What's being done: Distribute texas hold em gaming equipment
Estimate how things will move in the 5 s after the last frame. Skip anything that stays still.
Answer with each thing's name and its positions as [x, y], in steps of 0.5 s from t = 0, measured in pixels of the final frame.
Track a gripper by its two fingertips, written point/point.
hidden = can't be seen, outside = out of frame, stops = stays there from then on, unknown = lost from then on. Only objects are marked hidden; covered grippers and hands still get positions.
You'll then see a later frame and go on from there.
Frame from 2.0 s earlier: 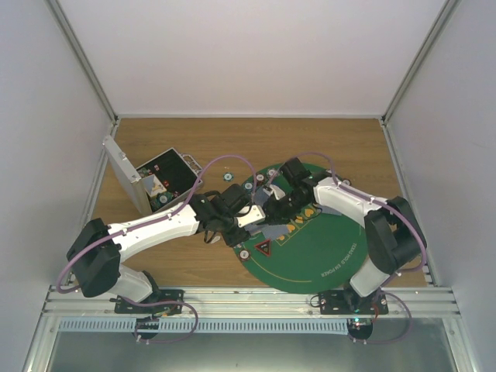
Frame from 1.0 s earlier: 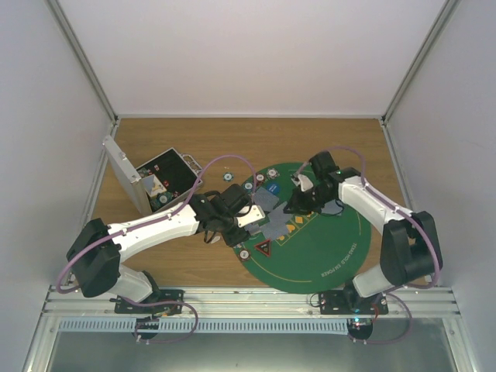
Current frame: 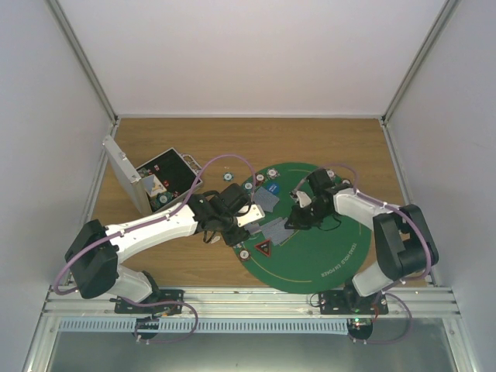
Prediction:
diamonds playing card: [250, 227] [250, 227] [250, 227] [250, 227] [250, 227] [250, 227] [252, 227] [254, 227] [258, 225] [274, 221] [312, 225]
robot's right gripper: [286, 227]/[286, 227] [283, 231]/[283, 231] [285, 230]/[293, 230] [267, 217]/[278, 217] [255, 222]/[265, 223] [251, 223]/[262, 224] [254, 225]/[265, 226] [260, 223]/[269, 224] [262, 222]/[262, 222] [280, 214]/[280, 214] [321, 220]/[321, 220]

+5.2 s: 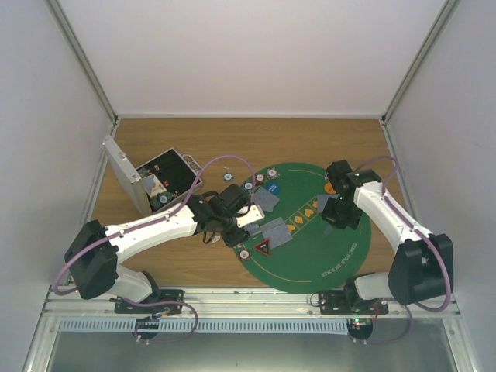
clubs playing card: [250, 228] [250, 228] [250, 228] [250, 228] [250, 228] [250, 228] [250, 228] [250, 228] [250, 228] [255, 226] [266, 219]
robot's right gripper: [336, 226]/[336, 226] [352, 230]/[352, 230] [335, 222]/[335, 222] [325, 219]/[327, 219] [316, 205]/[331, 213] [273, 206]/[293, 213] [254, 221]/[270, 225] [252, 226]/[266, 228] [256, 225]/[266, 227] [259, 223]/[260, 223] [263, 219]/[263, 219]

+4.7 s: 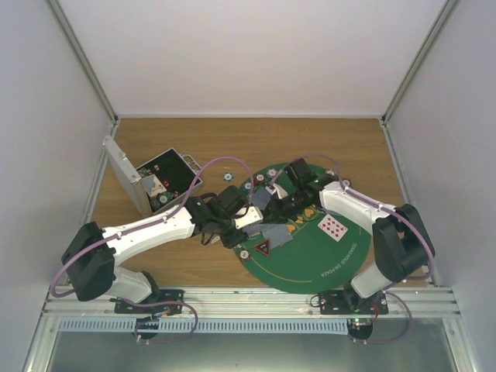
clubs playing card: [257, 225] [273, 214] [311, 224] [344, 234] [351, 238] [339, 233] [332, 230] stops
robot's right gripper: [259, 222]/[259, 222] [281, 209]/[281, 209] [325, 220]/[325, 220] [350, 231]/[350, 231] [352, 232]/[352, 232] [331, 221]/[331, 221] [323, 220]/[323, 220] [318, 217]/[325, 221] [290, 209]/[308, 218] [261, 215]/[276, 222] [250, 225]/[261, 227]

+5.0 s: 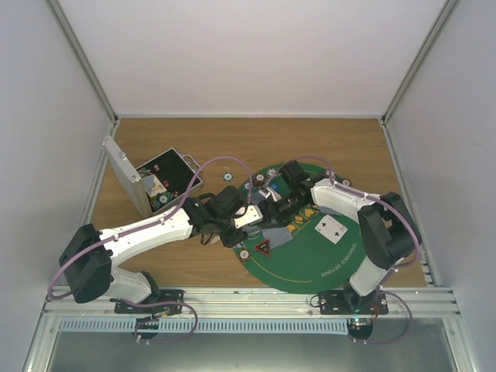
hearts playing card: [249, 228] [249, 228] [250, 228] [251, 227] [256, 225] [283, 223] [317, 227] [335, 238] [339, 241] [339, 240] [334, 238]
robot's right gripper: [249, 224]/[261, 227] [251, 226]/[259, 228] [253, 225]/[260, 227] [255, 225]/[258, 225] [260, 223]/[260, 223] [286, 216]/[286, 216] [326, 230]/[326, 230] [343, 239]/[343, 239] [347, 233]/[347, 233] [336, 234]/[336, 234] [330, 232]/[330, 232]

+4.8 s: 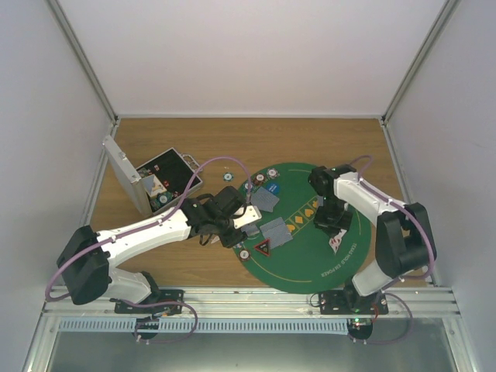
clubs playing card: [332, 224] [332, 221] [332, 220] [331, 220] [331, 220] [331, 220] [331, 220] [330, 220] [328, 221] [323, 222] [320, 222]
hearts playing card: [337, 240] [329, 233] [324, 229] [322, 229] [321, 229] stops
robot's right gripper: [332, 237]/[332, 237] [322, 223]/[322, 223] [313, 221]/[314, 221] [305, 212]/[326, 219] [314, 197]/[339, 209] [319, 197]/[344, 207] [318, 203]/[343, 213] [317, 203]/[342, 212] [314, 211]/[338, 219] [309, 217]/[335, 223] [307, 216]/[334, 222]

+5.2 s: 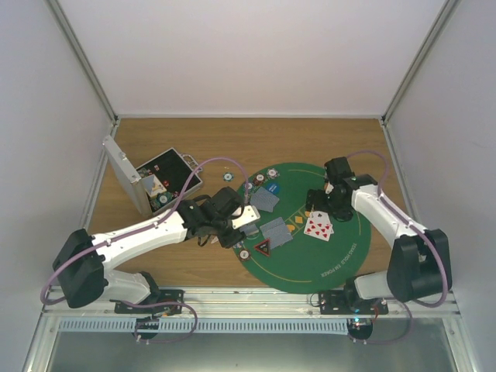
blue-backed card deck: [247, 228] [250, 231] [250, 232] [235, 213] [229, 206] stops
red and black triangular marker: [263, 247] [263, 247] [263, 247] [263, 247] [263, 247] [263, 247] [263, 247] [268, 231] [294, 185] [292, 181] [291, 181]
robot's left gripper: [237, 223]/[244, 238] [240, 226]/[247, 242] [240, 226]/[247, 242] [223, 209]/[233, 221] [217, 204]/[229, 216] stops
robot's right gripper: [306, 207]/[333, 214] [281, 216]/[301, 224] [262, 220]/[281, 227] [256, 239]/[280, 236] [249, 249]/[273, 239] [251, 249]/[272, 239] [254, 250]/[271, 241] [258, 232]/[275, 226] [287, 182]/[303, 182] [280, 174]/[295, 173] [282, 182]/[296, 181]

